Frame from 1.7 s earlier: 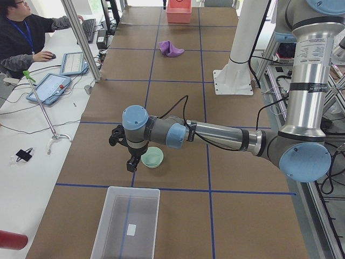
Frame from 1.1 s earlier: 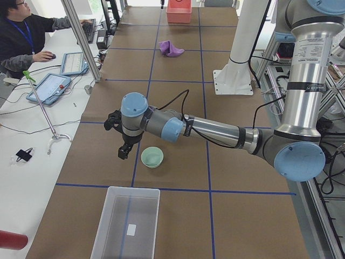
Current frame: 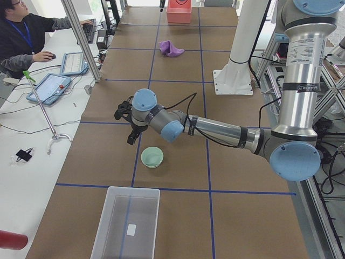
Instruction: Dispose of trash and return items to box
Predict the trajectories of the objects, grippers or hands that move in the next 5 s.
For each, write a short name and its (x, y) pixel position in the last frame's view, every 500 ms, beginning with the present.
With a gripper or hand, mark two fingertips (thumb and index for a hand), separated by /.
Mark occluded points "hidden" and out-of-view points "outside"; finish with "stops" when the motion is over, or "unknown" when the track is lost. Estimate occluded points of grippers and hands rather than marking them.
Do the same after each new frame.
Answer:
yellow cup: hidden (167, 133) (168, 131) (169, 130) (170, 128) (159, 135) (146, 147) (135, 180) (124, 212) (120, 228) (118, 239)
robot's left gripper: (133, 142)/(142, 128) (153, 138)/(159, 124) (161, 138)/(166, 127) (166, 137)/(168, 132) (167, 130)/(167, 130) (157, 134)/(157, 133) (141, 149)/(141, 149) (122, 185)/(122, 185) (113, 218)/(113, 218) (116, 230)/(118, 227) (108, 236)/(125, 218)
robot's right gripper: (160, 13)/(160, 9) (161, 14)/(160, 11) (162, 15)/(161, 11) (162, 15)/(162, 11) (162, 15)/(162, 11) (160, 15)/(160, 12) (156, 22)/(157, 19) (155, 32)/(157, 29) (157, 42)/(159, 38) (163, 49)/(164, 43) (169, 44)/(170, 37)

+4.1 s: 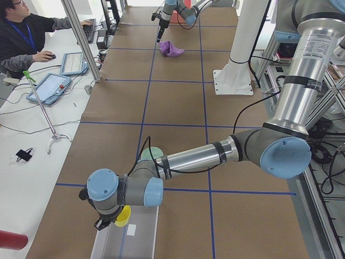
yellow cup: (122, 216) (119, 230) (118, 239) (120, 236) (122, 234) stops
purple cloth: (171, 49) (171, 49) (171, 49) (171, 49) (171, 49) (165, 41) (162, 28) (165, 15) (173, 4) (176, 5) (177, 8)
hand on the left: (49, 53)/(54, 56) (49, 53)/(54, 56) (49, 53)/(54, 56) (49, 53)/(54, 56) (49, 53)/(54, 56) (49, 53)/(54, 56) (49, 53)/(53, 56) (48, 53)/(53, 56) (48, 53)/(53, 56) (34, 62)/(38, 66) (18, 72)/(22, 77)
hand on the right: (85, 24)/(92, 24) (85, 24)/(91, 23) (85, 24)/(91, 23) (85, 24)/(91, 23) (85, 24)/(91, 23) (85, 24)/(91, 23) (84, 23)/(90, 23) (82, 23)/(88, 22) (81, 23)/(86, 21) (59, 17)/(61, 14) (35, 11)/(32, 6)
robot's left gripper: (113, 221)/(114, 221) (115, 231)/(119, 227) (107, 236)/(124, 218) (105, 234)/(123, 216) (103, 232)/(121, 214) (96, 217)/(112, 198) (101, 180)/(112, 163) (112, 162)/(121, 147) (115, 160)/(123, 145) stops
robot's right gripper: (157, 44)/(159, 39) (163, 49)/(165, 43) (169, 44)/(170, 37) (168, 50)/(168, 43) (168, 46)/(168, 44) (164, 36)/(164, 36) (160, 23)/(160, 23) (164, 7)/(164, 7) outside outside outside

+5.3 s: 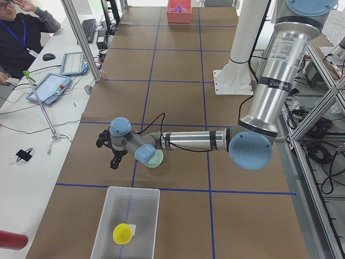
pale green bowl: (152, 157) (152, 157) (152, 157) (152, 157) (149, 157) (146, 157) (137, 167) (129, 182) (131, 198) (133, 209) (132, 213)
hand on the left: (8, 78)/(11, 84) (10, 78)/(13, 84) (13, 78)/(15, 84) (16, 78)/(17, 84) stops
hand on the right: (19, 6)/(13, 1) (22, 6)/(17, 1) (25, 6)/(20, 1) (28, 6)/(23, 2) (27, 10)/(24, 5) (27, 13)/(24, 8) stops
robot's left gripper: (116, 167)/(124, 153) (128, 172)/(135, 158) (138, 170)/(145, 156) (145, 170)/(150, 160) (147, 163)/(148, 162) (140, 162)/(140, 162) (125, 173)/(125, 173) (121, 192)/(121, 192) (123, 210)/(123, 210) (124, 216)/(125, 216) (122, 217)/(126, 212)

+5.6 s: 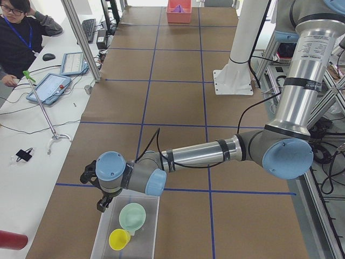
robot's left gripper: (107, 207)/(120, 188) (118, 185)/(125, 166) (143, 175)/(148, 156) (147, 187)/(151, 167) (150, 190)/(153, 170) (149, 188)/(153, 168) (149, 188)/(153, 168) (150, 188)/(153, 169) (152, 190)/(155, 170) stops
robot's right gripper: outside (167, 4)/outside (168, 7)/(168, 2) (171, 7)/(171, 1) (176, 9)/(175, 4) (178, 10)/(178, 4) stops

